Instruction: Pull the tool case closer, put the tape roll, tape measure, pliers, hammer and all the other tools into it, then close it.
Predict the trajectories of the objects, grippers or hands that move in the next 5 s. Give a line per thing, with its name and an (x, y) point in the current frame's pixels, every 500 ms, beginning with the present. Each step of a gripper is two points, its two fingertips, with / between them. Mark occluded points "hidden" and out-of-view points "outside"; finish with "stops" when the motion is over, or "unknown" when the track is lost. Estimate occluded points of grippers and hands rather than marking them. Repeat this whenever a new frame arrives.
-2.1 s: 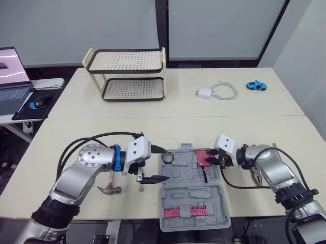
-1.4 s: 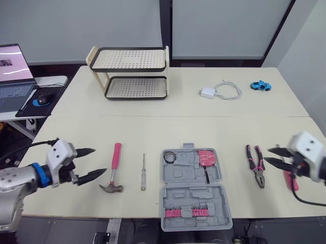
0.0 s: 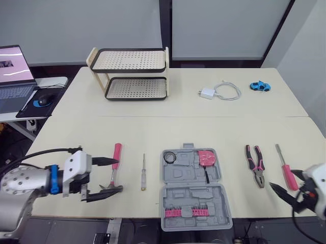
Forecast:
pink and black pliers: (256, 166) (255, 165) (255, 165) (255, 165) (257, 161) (229, 155) (199, 166) (189, 169) (184, 170) stops
left gripper: (120, 162)/(123, 189) (134, 158)/(137, 188) (149, 155)/(150, 186) (164, 152)/(164, 185) (164, 148)/(165, 180) (147, 155)/(145, 185) (145, 163)/(141, 194) (145, 164)/(142, 196) (146, 164)/(143, 195) (147, 163)/(144, 194) (146, 162)/(144, 193)
right gripper: (289, 171)/(269, 182) (280, 171)/(264, 179) (271, 171)/(259, 176) (261, 171)/(254, 173) (263, 169)/(257, 171) (243, 156)/(241, 164) (212, 161)/(211, 170) (201, 163)/(200, 171) (196, 166)/(195, 172) (188, 161)/(188, 171) (184, 156)/(186, 168)

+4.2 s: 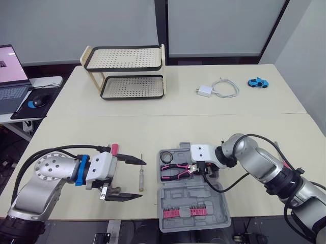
pink tape measure: hidden (205, 158) (205, 158) (205, 158) (205, 158) (205, 158) (205, 158) (206, 158) (208, 157) (211, 157) (212, 155)
black tape roll: (169, 157) (169, 157) (169, 157) (169, 157) (169, 157) (169, 157) (169, 157) (169, 157) (171, 155) (174, 154) (175, 151)
pink and black pliers: (182, 171) (184, 172) (185, 172) (185, 172) (185, 172) (185, 172) (185, 172) (186, 172) (187, 171) (190, 170) (190, 167)
left gripper: (147, 164)/(143, 195) (148, 162)/(144, 194) (145, 162)/(143, 192) (141, 162)/(141, 191) (139, 166)/(141, 190) (146, 184)/(147, 190) (158, 184)/(158, 186) (164, 182)/(164, 184) (167, 181)/(167, 182) (170, 178)/(170, 180) (171, 175)/(171, 177)
right gripper: (194, 167)/(193, 172) (184, 157)/(185, 170) (186, 156)/(187, 166) (191, 156)/(192, 162) (201, 160)/(201, 162) (227, 176)/(227, 177) (228, 182)/(227, 183) (222, 183)/(222, 185) (221, 182)/(221, 184) (222, 182)/(221, 183) (221, 178)/(221, 180)

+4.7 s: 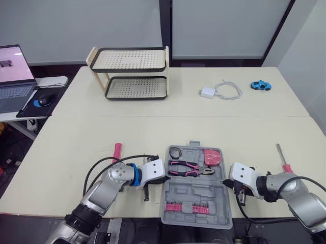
grey plastic tool case: (196, 186) (196, 181) (195, 177) (194, 174) (193, 173) (193, 173) (194, 175) stops
pink tape measure: (212, 157) (211, 153) (209, 149) (209, 147) (208, 146) (207, 146) (208, 147) stops
black tape roll: (175, 153) (175, 150) (174, 147) (173, 145) (172, 144) (172, 144) (172, 145) stops
pink and black pliers: (191, 169) (190, 165) (189, 161) (188, 159) (188, 158) (187, 158) (188, 160) stops
left gripper: (171, 177)/(171, 179) (170, 174)/(170, 175) (170, 170)/(170, 171) (170, 168)/(170, 169) (169, 167)/(169, 169) (168, 167)/(168, 168) (158, 164)/(159, 166) (143, 164)/(144, 166) (139, 171)/(139, 173) (158, 172)/(158, 174) (167, 169)/(167, 171)
right gripper: (222, 181)/(222, 183) (221, 176)/(220, 178) (219, 171)/(219, 173) (218, 169)/(217, 170) (217, 168)/(217, 170) (216, 168)/(216, 169) (231, 167)/(231, 169) (246, 165)/(246, 166) (246, 165)/(246, 166) (230, 171)/(229, 173) (222, 172)/(221, 173)

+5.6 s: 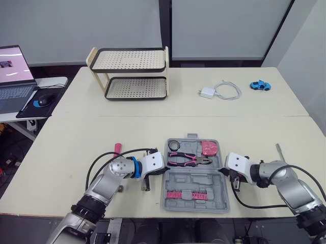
left gripper: (170, 168)/(170, 169) (169, 166)/(169, 167) (169, 164)/(169, 165) (169, 164)/(169, 165) (168, 164)/(168, 166) (167, 165)/(167, 166) (159, 162)/(159, 164) (131, 145)/(131, 147) (72, 171)/(72, 172) (56, 171)/(74, 180) (83, 167)/(102, 176)
right gripper: (218, 169)/(218, 171) (216, 166)/(215, 168) (215, 165)/(214, 167) (215, 165)/(214, 167) (214, 165)/(214, 166) (216, 165)/(215, 167) (223, 166)/(222, 167) (247, 162)/(247, 163) (311, 171)/(310, 173) outside outside

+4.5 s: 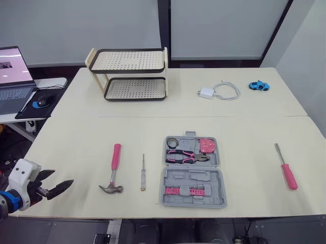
clear tester screwdriver: (143, 173) (143, 173) (143, 173) (143, 173) (144, 173) (144, 172) (145, 171) (145, 170) (145, 151) (168, 159) (178, 164)
left gripper: (56, 171)/(74, 180) (83, 167)/(102, 176) (110, 163)/(130, 171) (129, 167)/(148, 169) (138, 168)/(153, 169) (141, 168)/(150, 169) (144, 168)/(148, 169) (144, 167)/(148, 168) (145, 149)/(148, 153) (171, 158)/(172, 163) (183, 163)/(185, 168)
right gripper: outside outside (241, 150)/(243, 182) (222, 153)/(228, 185) (214, 153)/(220, 185) (212, 150)/(218, 182) (211, 147)/(216, 179) (213, 142)/(218, 172) (219, 139)/(220, 168) (231, 150)/(227, 177) (235, 155)/(230, 181)

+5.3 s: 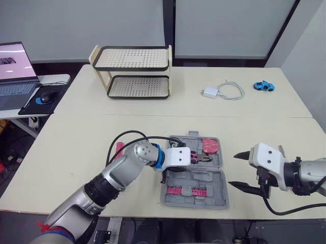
clear tester screwdriver: (181, 166) (182, 168) (184, 169) (188, 170) stops
left gripper: (185, 165)/(186, 169) (185, 167)/(188, 172) (188, 166)/(190, 175) (191, 164)/(192, 178) (195, 159)/(196, 172) (190, 163)/(191, 165) (191, 168)/(191, 170) (158, 159)/(158, 161) (125, 150)/(126, 152) (95, 146)/(96, 148) (76, 163)/(77, 164)
right gripper: (233, 157)/(228, 182) (233, 159)/(228, 184) (233, 160)/(228, 185) (233, 160)/(228, 186) (234, 160)/(228, 186) (230, 153)/(224, 178) (229, 154)/(223, 179) (245, 155)/(237, 181) (260, 156)/(252, 182) (277, 158)/(269, 184) (301, 162)/(296, 189)

